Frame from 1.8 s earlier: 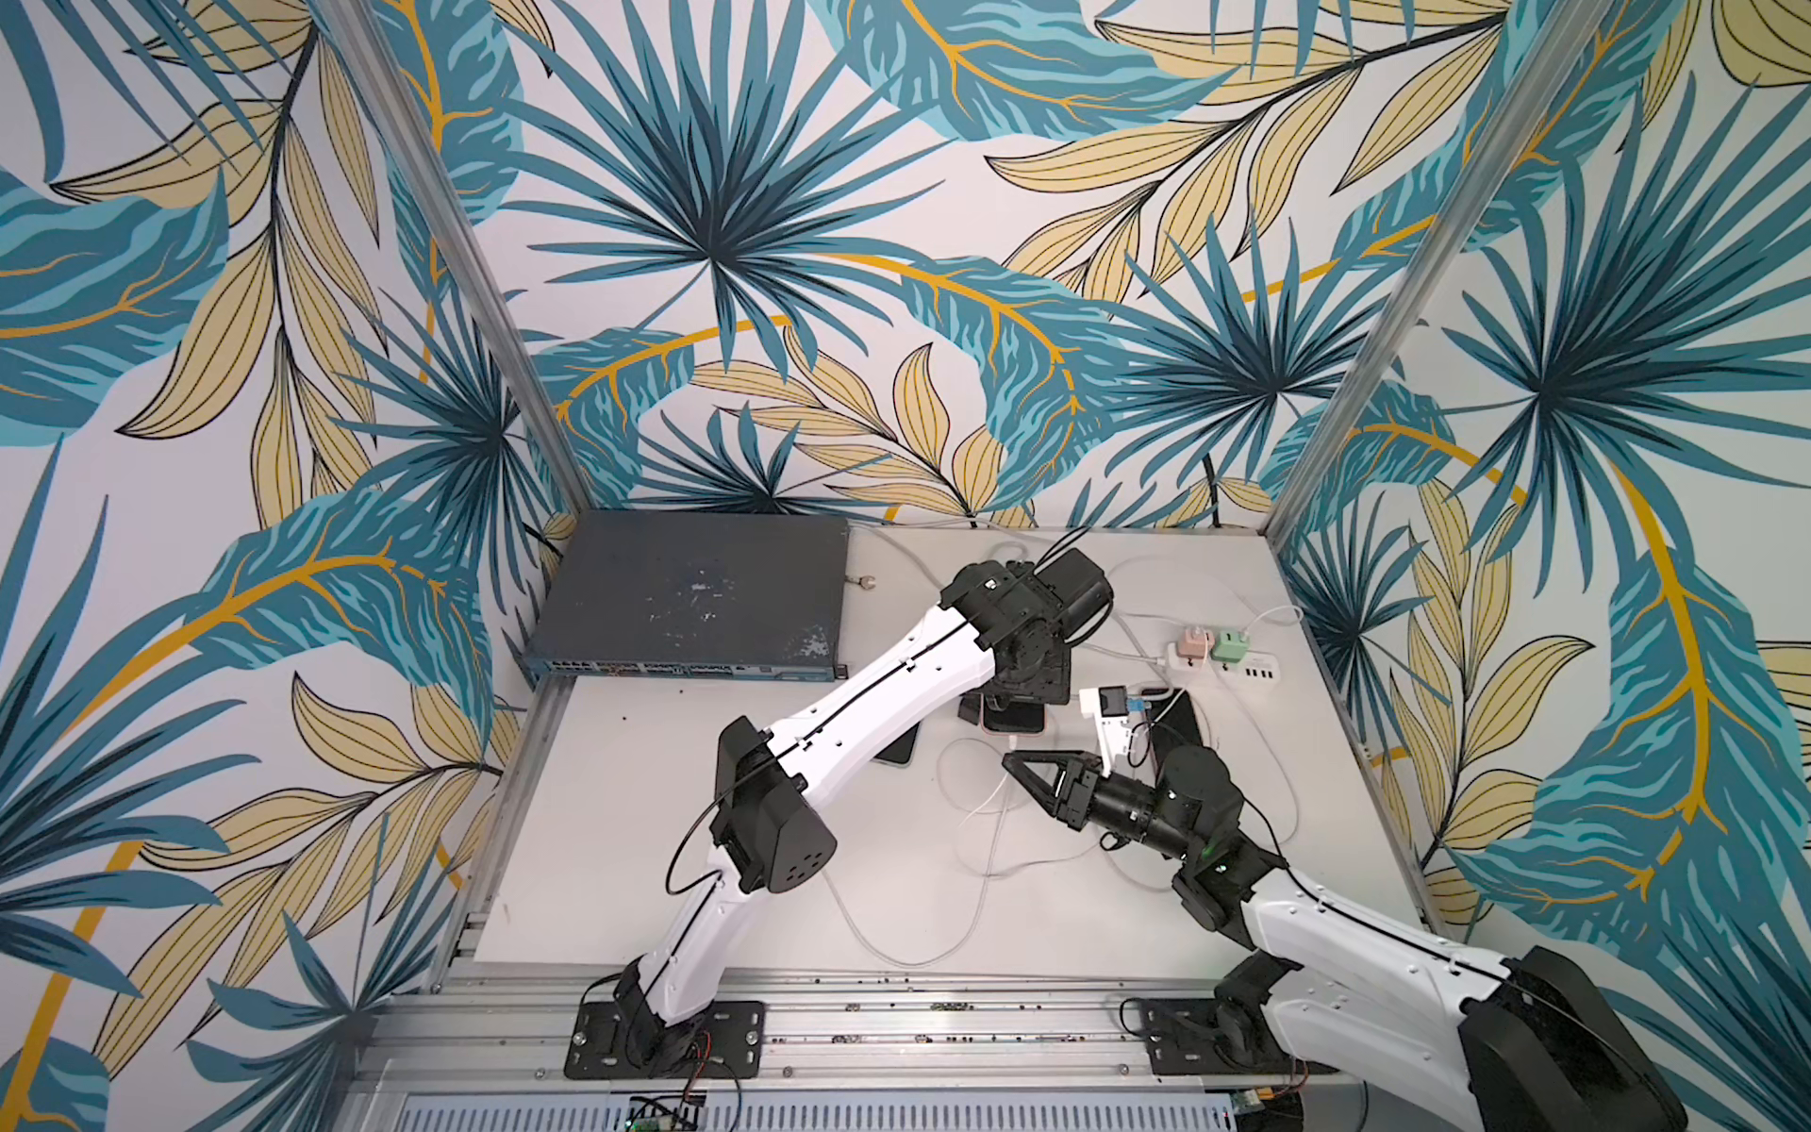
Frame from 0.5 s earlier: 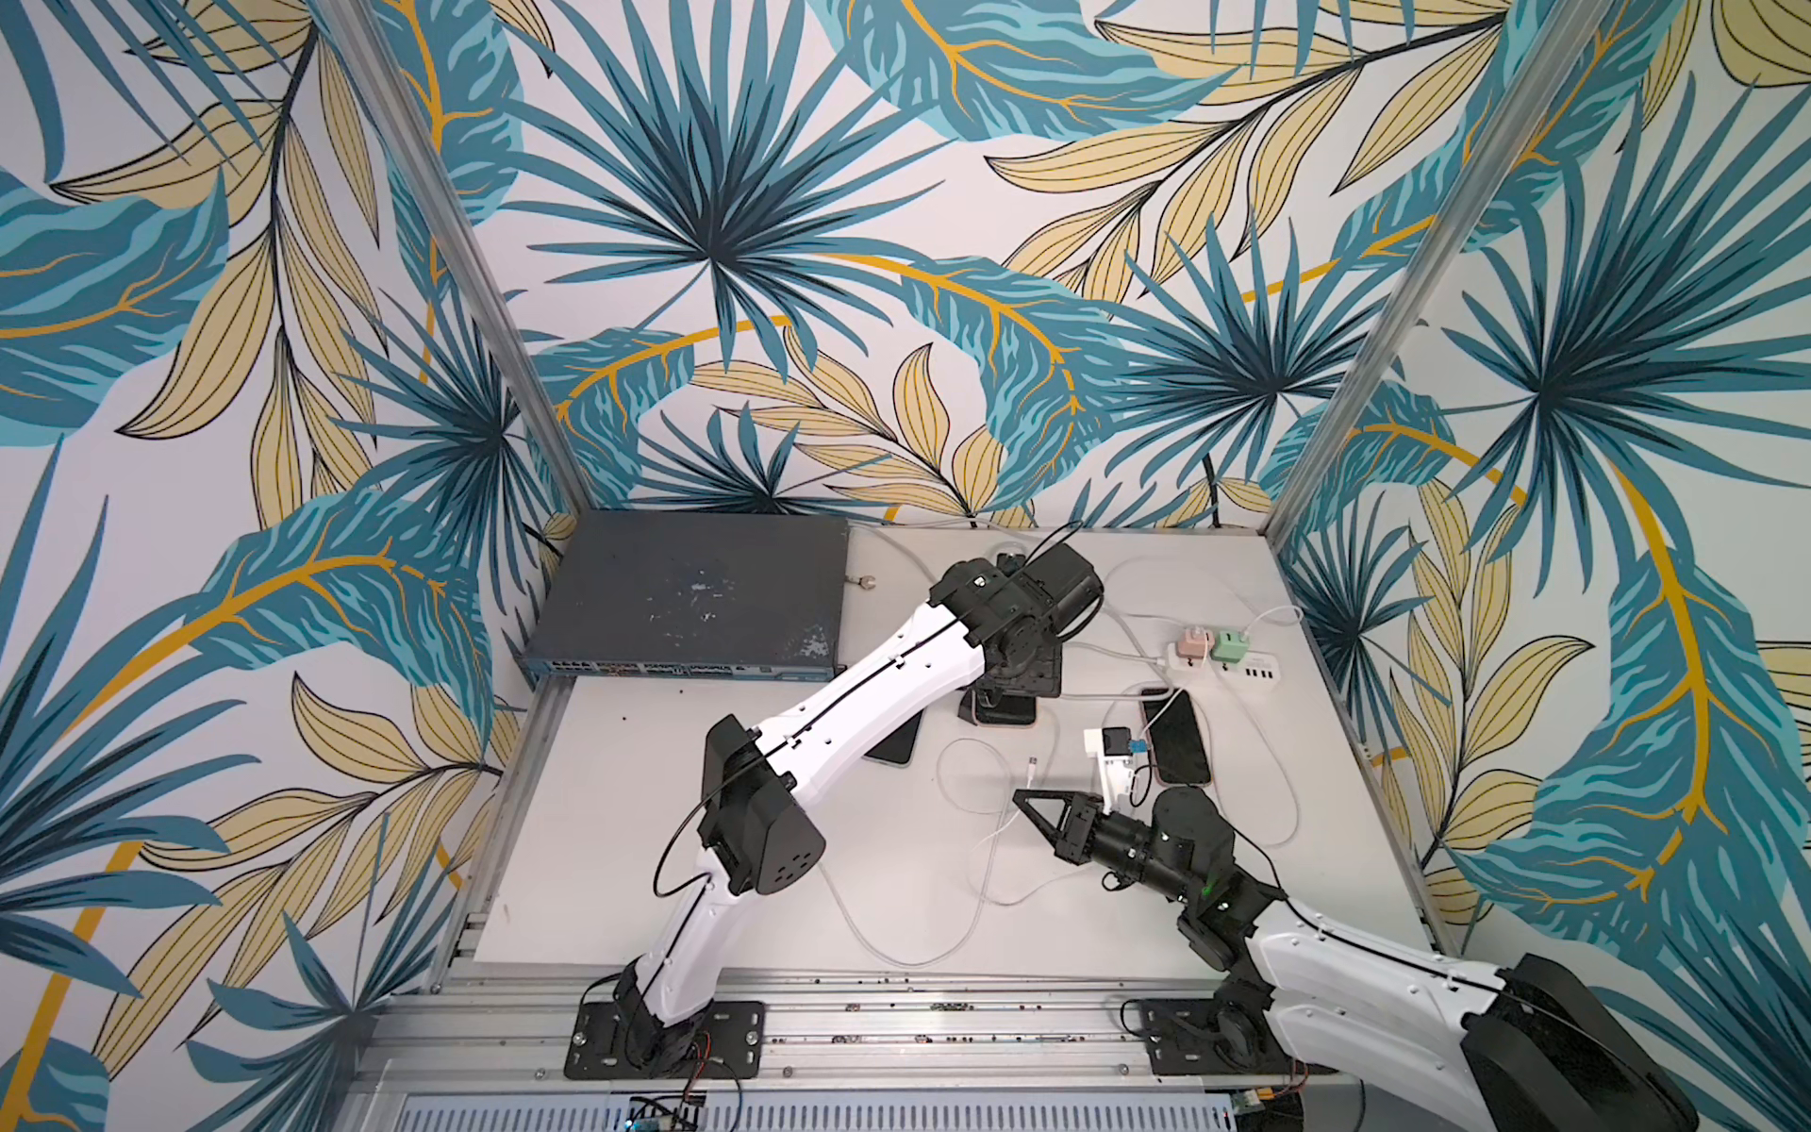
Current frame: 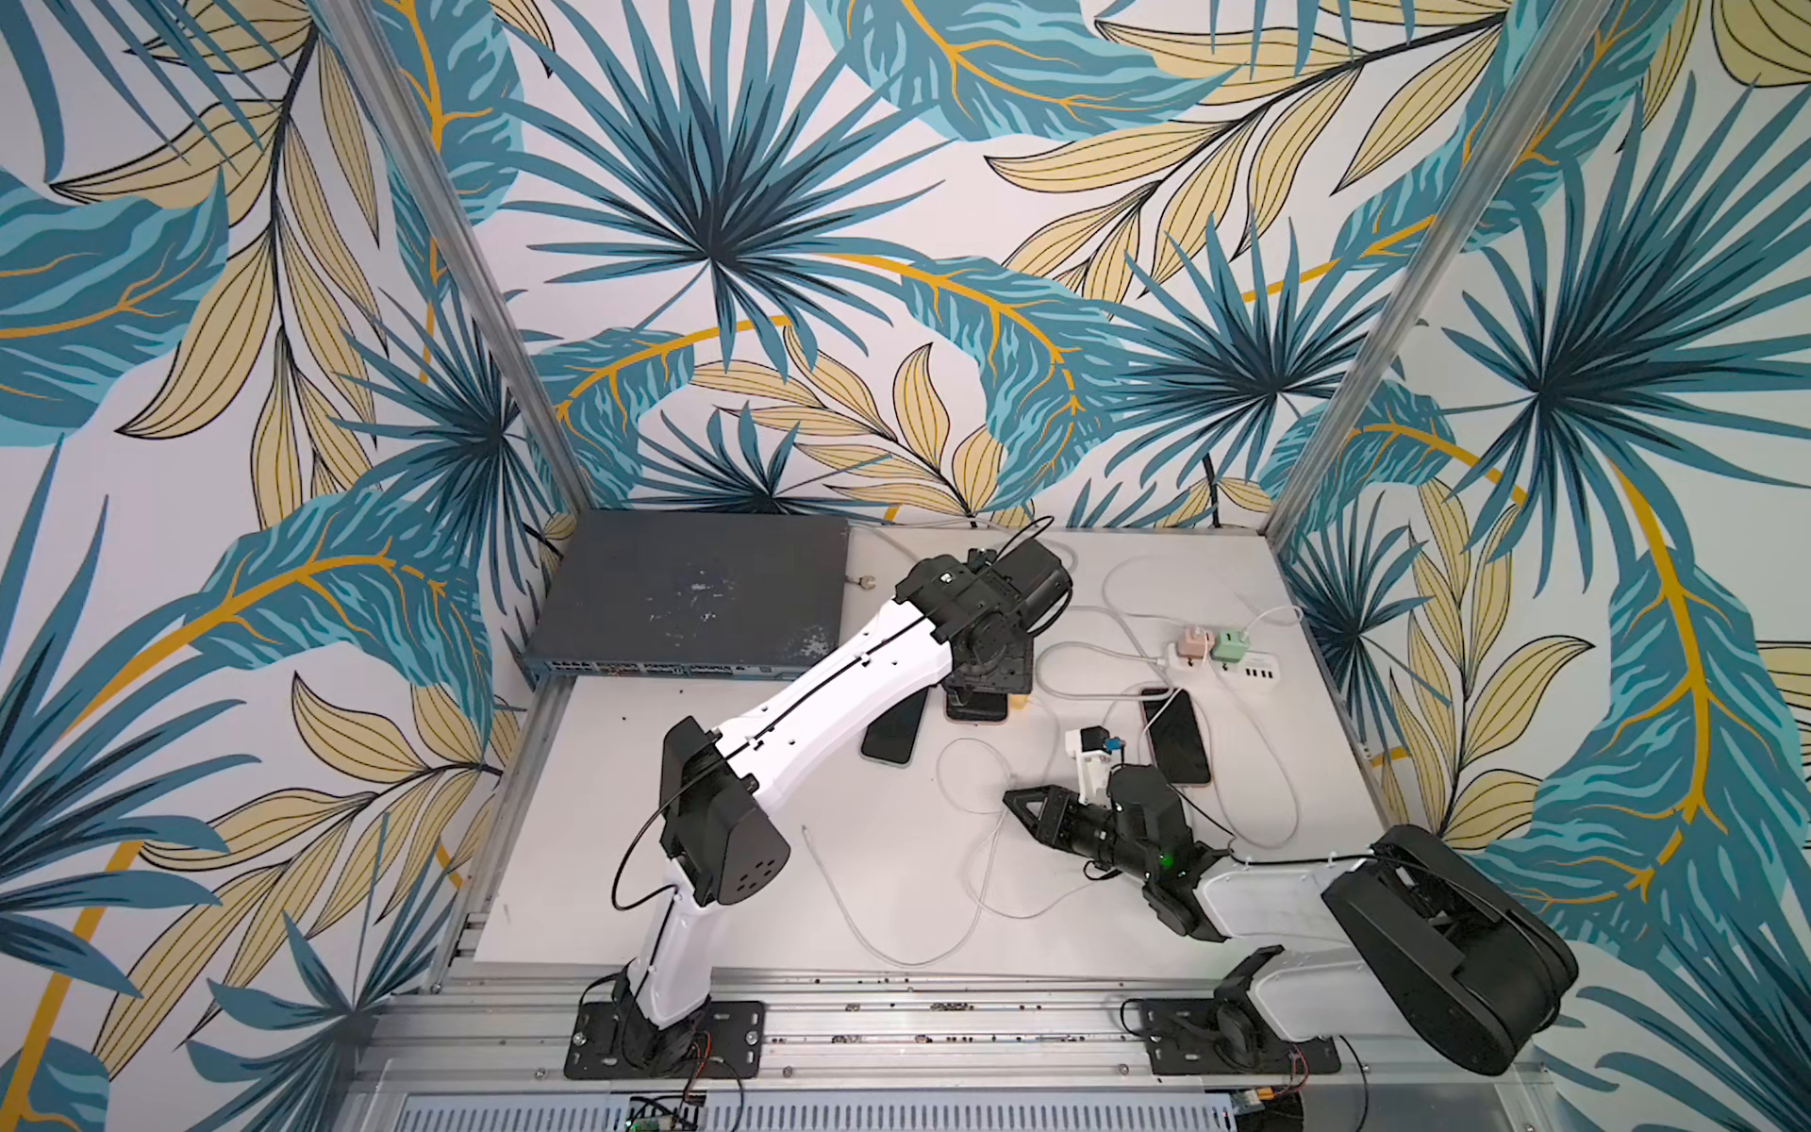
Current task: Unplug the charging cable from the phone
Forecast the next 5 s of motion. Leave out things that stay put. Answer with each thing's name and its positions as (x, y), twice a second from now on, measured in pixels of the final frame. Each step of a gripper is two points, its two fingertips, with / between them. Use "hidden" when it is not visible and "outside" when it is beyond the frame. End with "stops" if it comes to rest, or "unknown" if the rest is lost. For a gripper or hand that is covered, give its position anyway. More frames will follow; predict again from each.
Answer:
black phone with pink edge: (982, 676) (951, 702) (913, 723) (897, 739) (901, 744) (903, 741) (909, 734) (941, 728) (966, 736) stops
robot's left gripper: (945, 669)/(1007, 673) (916, 693)/(974, 702) (881, 716)/(937, 728) (854, 734)/(913, 742) (867, 738)/(925, 746) (867, 739)/(925, 747) (875, 728)/(933, 736) (903, 723)/(959, 732) (943, 734)/(994, 748) (931, 735)/(981, 752) (926, 731)/(982, 751)
robot's right gripper: (1005, 797)/(1016, 801) (1020, 767)/(1054, 778) (997, 724)/(1030, 731) (958, 722)/(969, 724) (949, 686)/(960, 689) (973, 655)/(995, 660) (986, 749)/(1019, 750) (1048, 759)/(1051, 759) (1078, 777)/(1082, 777) (1073, 769)/(1087, 772) (1064, 759)/(1104, 769)

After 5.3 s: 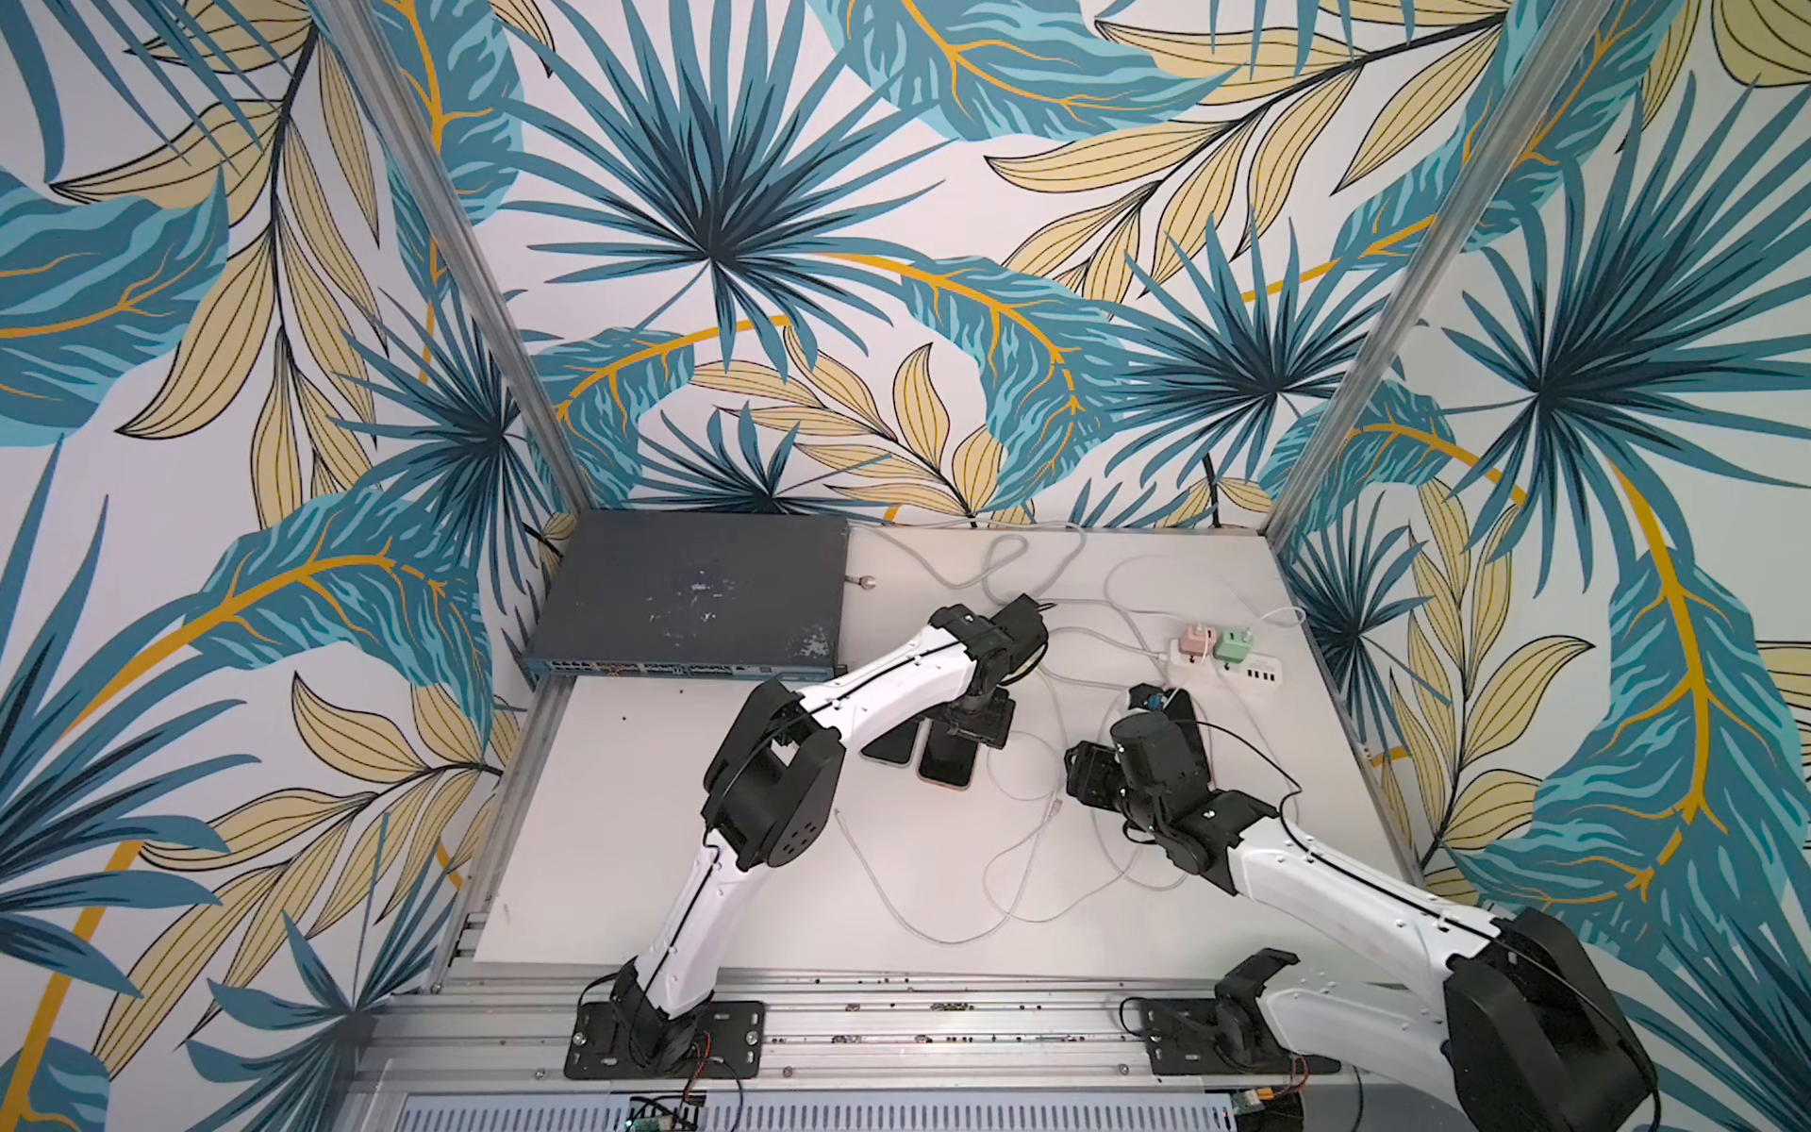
robot's left gripper: (928, 718)/(985, 737) (935, 718)/(998, 735) (942, 742)/(1004, 758) (936, 750)/(997, 765) stops
robot's right gripper: (1067, 755)/(1111, 766) (1147, 721)/(1213, 756) (1228, 737)/(1291, 783) (1214, 696)/(1277, 732) (1160, 687)/(1225, 709) (1138, 712)/(1206, 730) (1150, 724)/(1219, 743) (1152, 752)/(1216, 768) (1144, 744)/(1204, 760) (1135, 737)/(1193, 750) (1138, 742)/(1191, 755)

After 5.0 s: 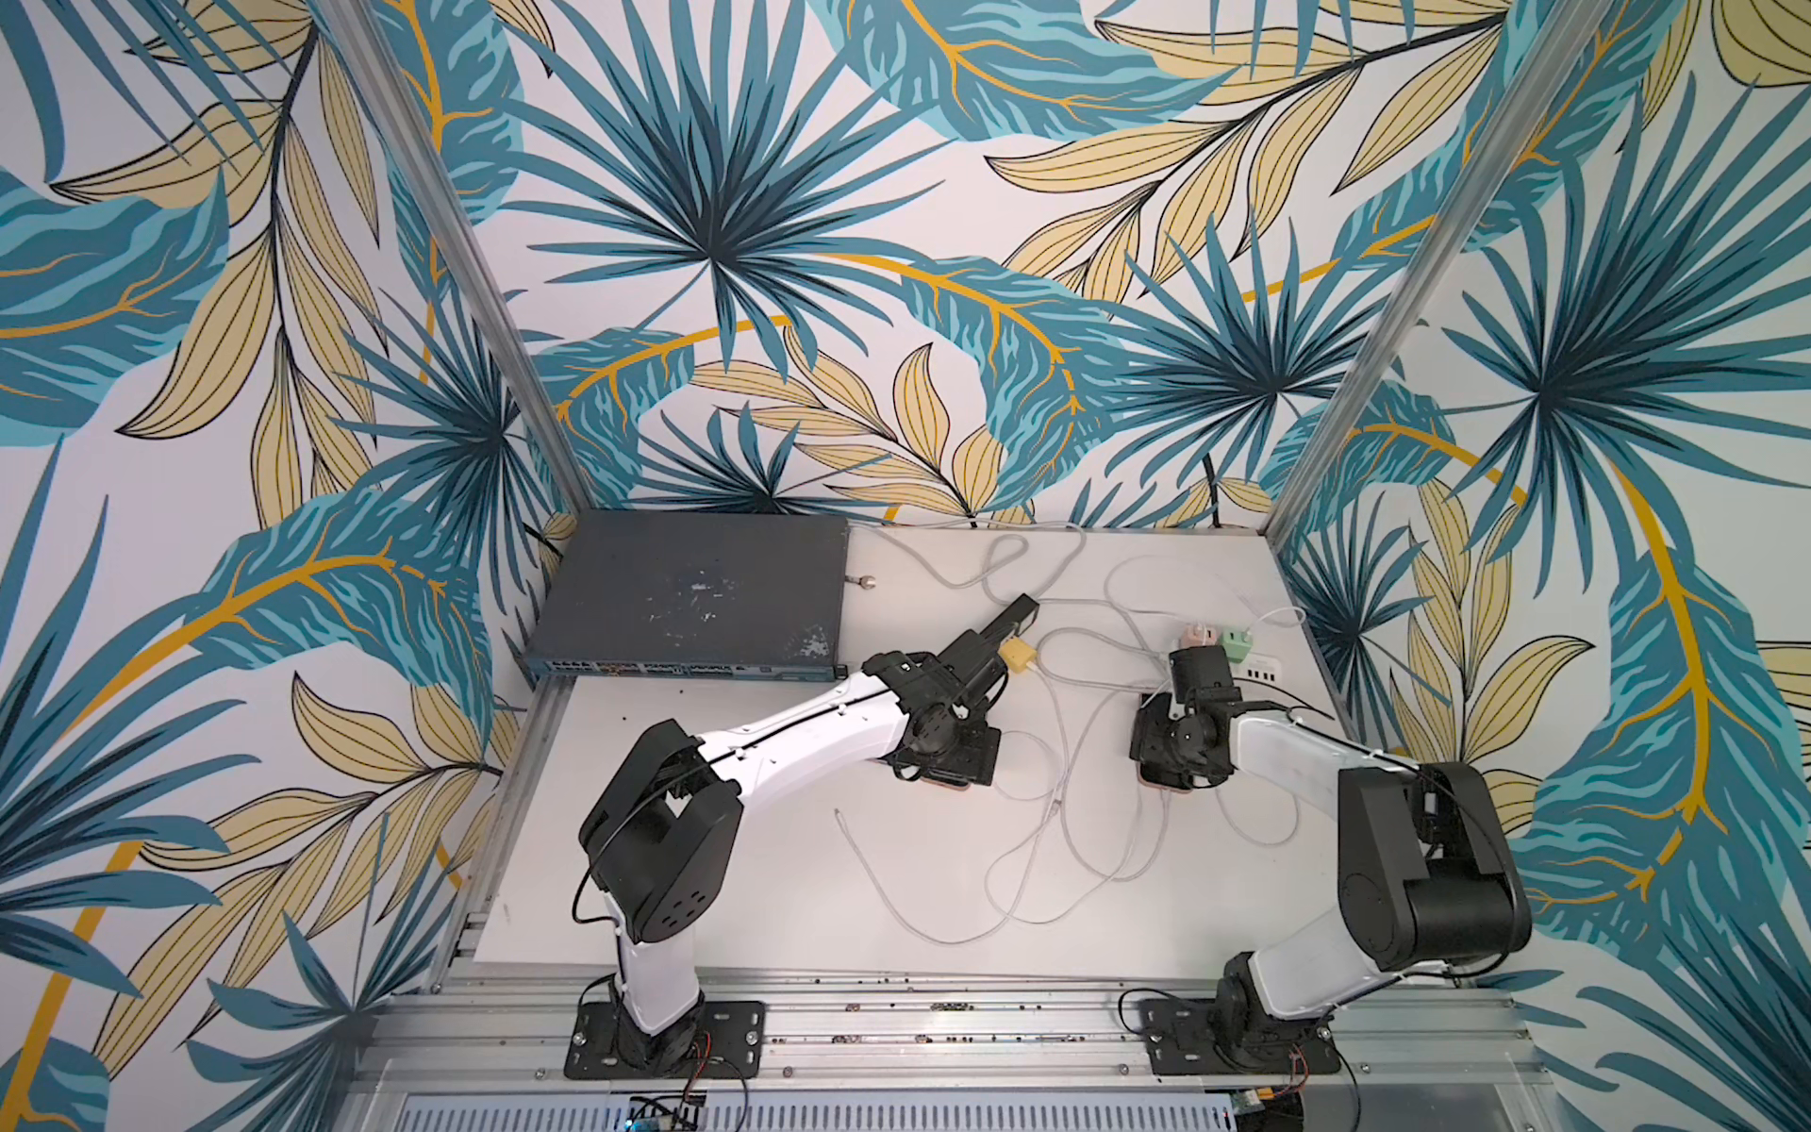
black smartphone: (1166, 739) (1167, 717) (1168, 695) (1171, 681) (1178, 678) (1180, 673) (1180, 670) (1180, 666) (1185, 658) (1192, 646) (1163, 647)
robot's left gripper: (925, 757)/(984, 769) (942, 742)/(1000, 754) (1033, 754)/(1091, 779) (1108, 781)/(1155, 805) (1123, 779)/(1170, 799) (1085, 780)/(1133, 793) (1132, 778)/(1174, 791) (1142, 793)/(1163, 799) (1155, 797)/(1158, 798) (1158, 838)/(1161, 839) (1118, 833)/(1158, 848)
robot's right gripper: (1138, 742)/(1191, 755) (1159, 725)/(1214, 744) (1153, 689)/(1208, 707) (1139, 685)/(1193, 703) (1148, 680)/(1203, 701) (1151, 674)/(1205, 697) (1150, 669)/(1202, 694) (1150, 667)/(1202, 693) (1152, 665)/(1204, 691) (1168, 640)/(1221, 669) (1164, 640)/(1216, 667)

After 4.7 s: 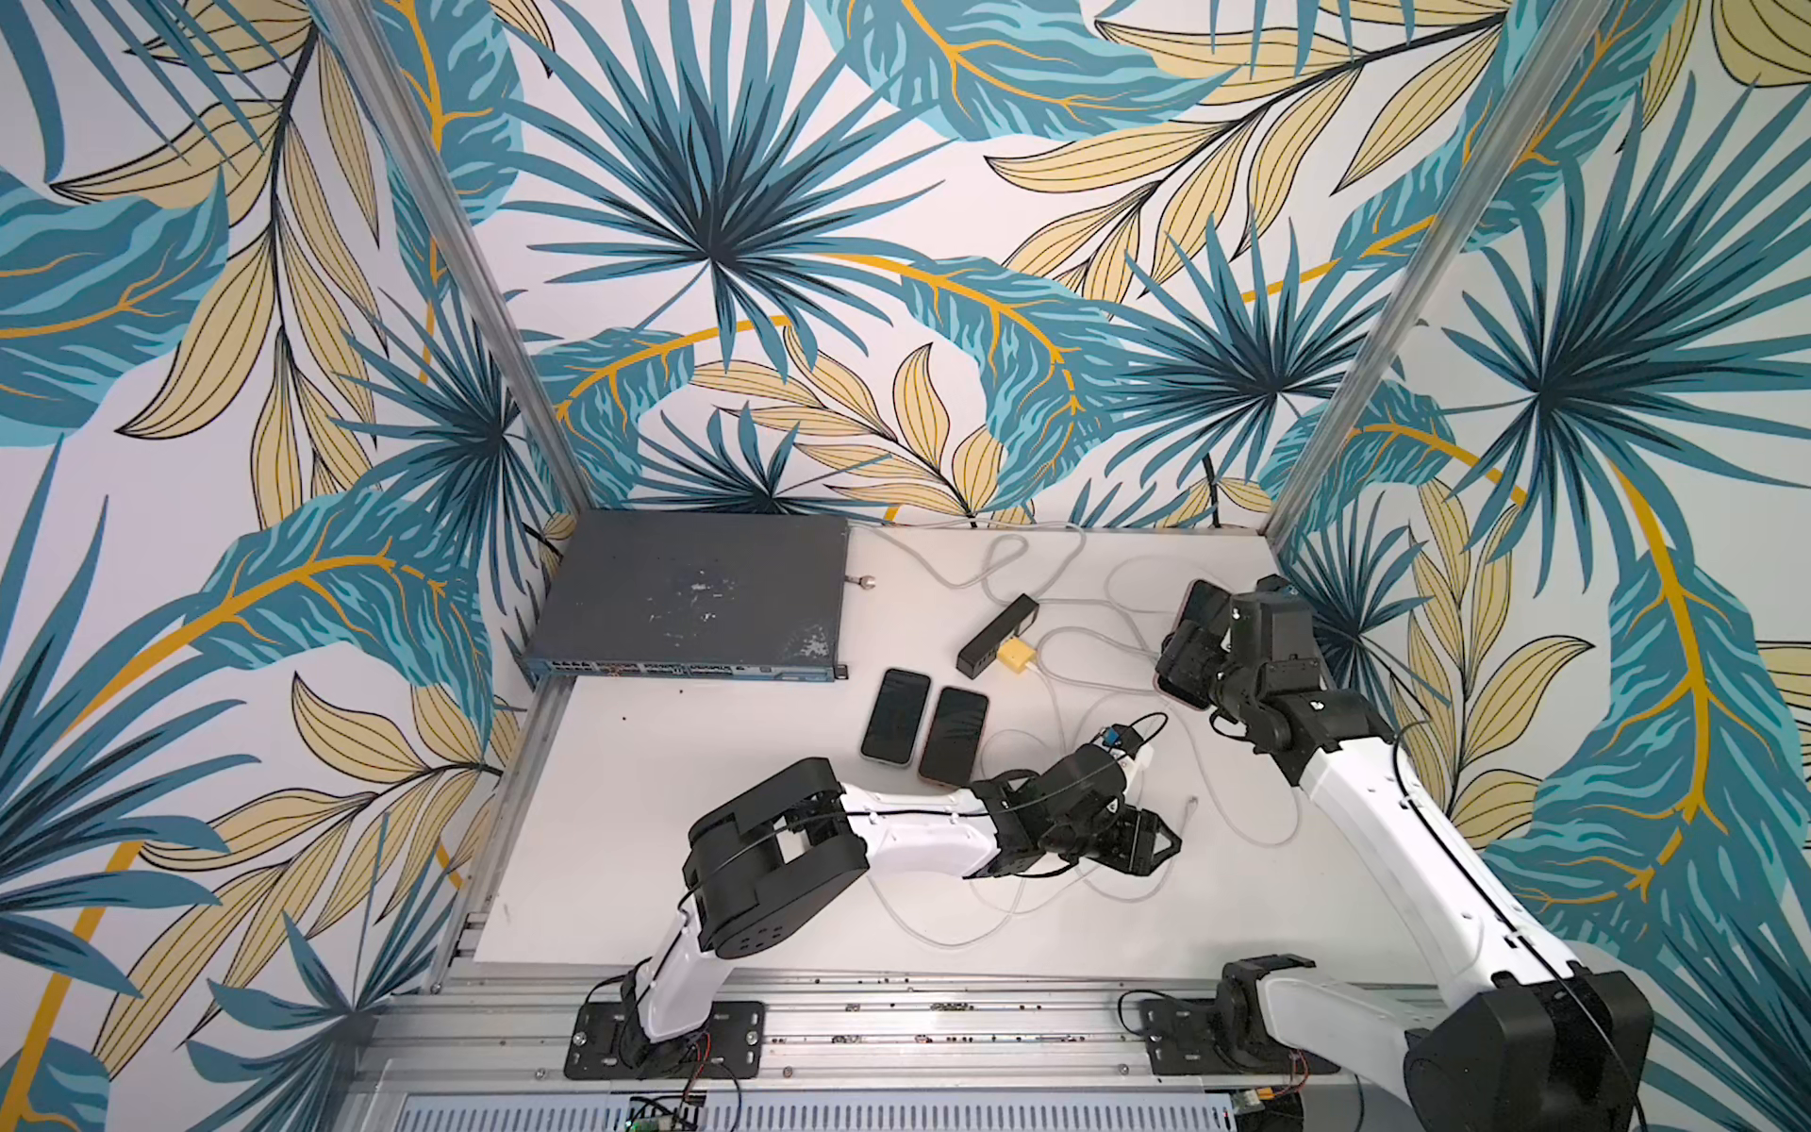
black phone with pink edge: (954, 736) (954, 736) (954, 736) (954, 736) (954, 736) (1013, 724) stops
black smartphone: (1194, 642) (1142, 650) (1036, 682) (968, 733) (968, 773) (1022, 758) (1038, 764) (979, 707) (971, 722) (962, 730) (955, 735)
robot's left gripper: (1145, 835)/(1178, 846) (1077, 814)/(1117, 828) (919, 763)/(962, 763) (869, 756)/(913, 752) (871, 760)/(913, 756) (871, 761)/(913, 757) (872, 762)/(914, 758) (870, 764)/(911, 759) (857, 755)/(898, 749) stops
robot's right gripper: (1168, 641)/(1220, 669) (1146, 644)/(1198, 669) (1007, 683)/(1055, 698) (942, 736)/(985, 751) (943, 774)/(982, 790) (996, 757)/(1036, 779) (1013, 764)/(1056, 785) (954, 712)/(998, 729) (945, 722)/(989, 742) stops

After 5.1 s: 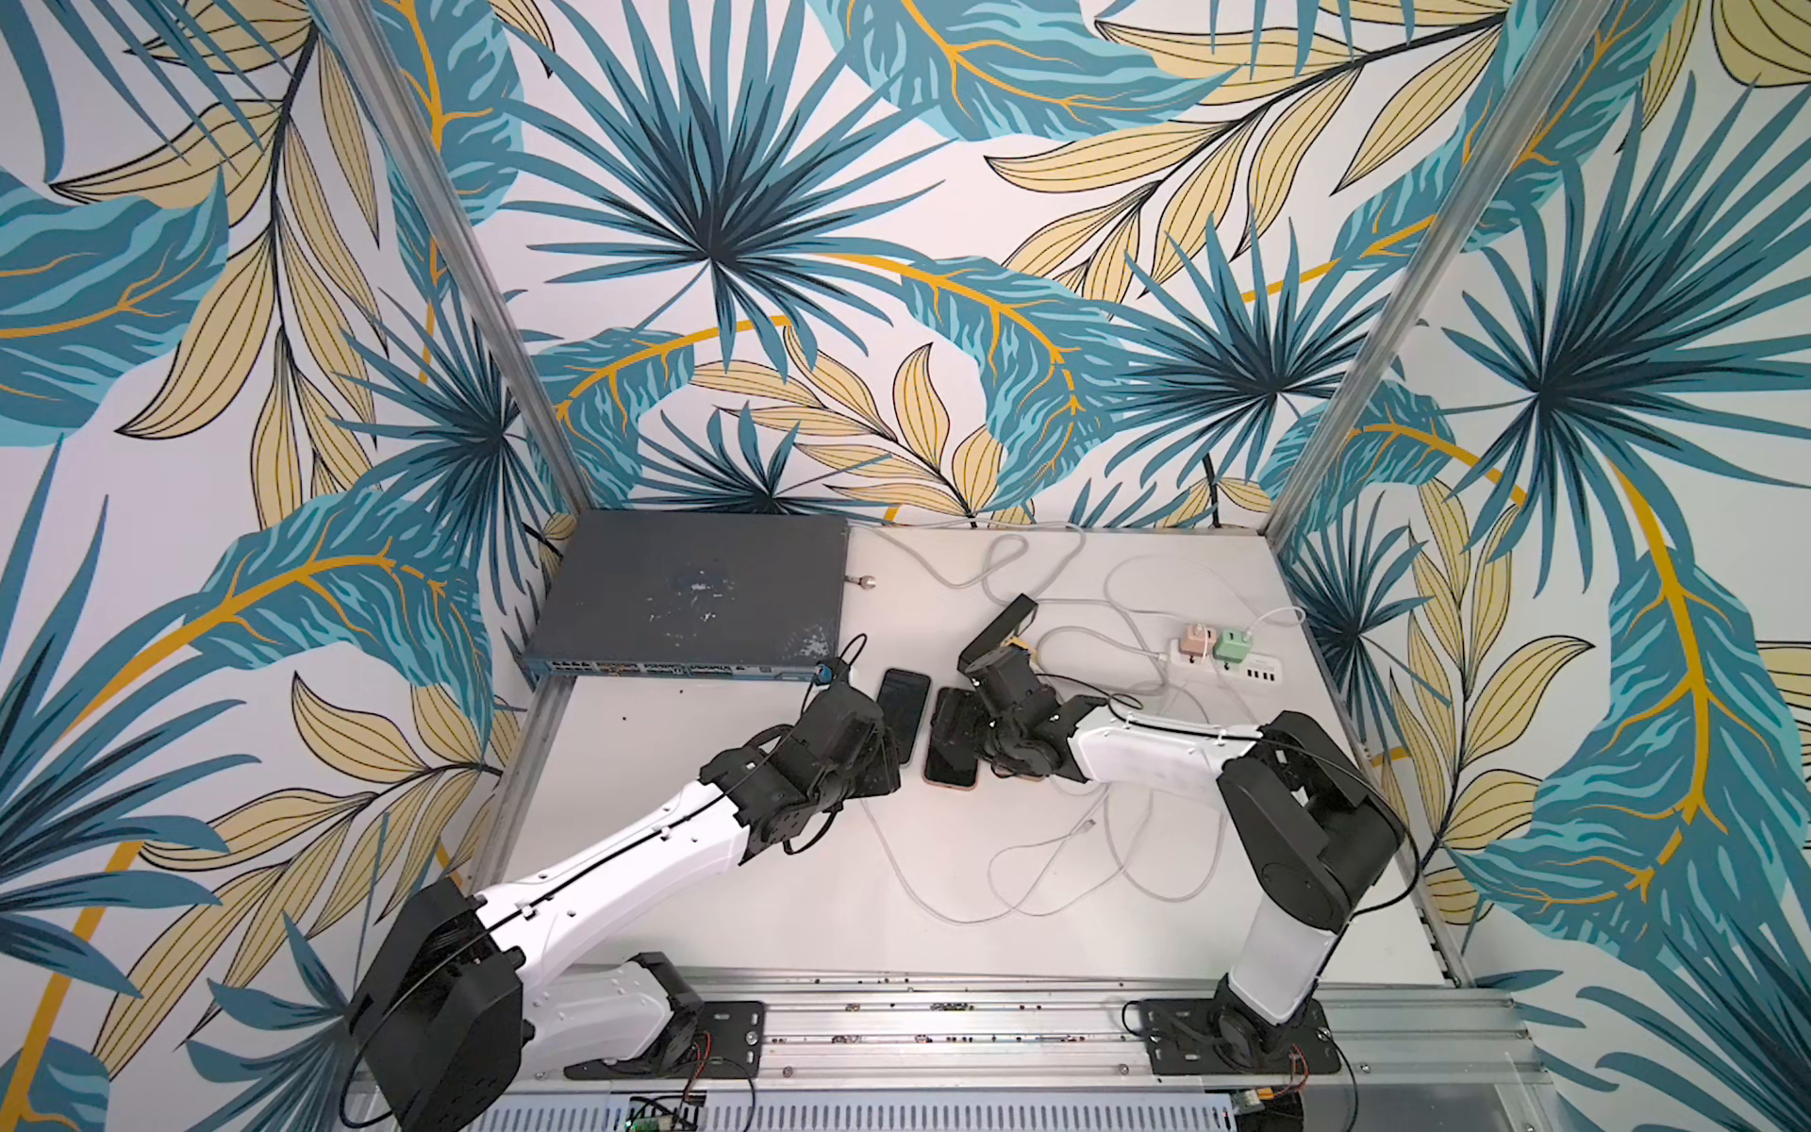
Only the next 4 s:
robot's left gripper: (857, 756)/(897, 750) (851, 713)/(899, 707) (756, 658)/(831, 647) (647, 691)/(723, 679) (660, 677)/(734, 672) stops
robot's right gripper: (934, 718)/(983, 741) (1006, 632)/(1065, 657) (1166, 661)/(1242, 690) (1242, 684)/(1320, 726) (1222, 672)/(1300, 704) (1207, 677)/(1285, 698) (1195, 693)/(1272, 709) (1190, 671)/(1267, 683) (1167, 689)/(1243, 688)

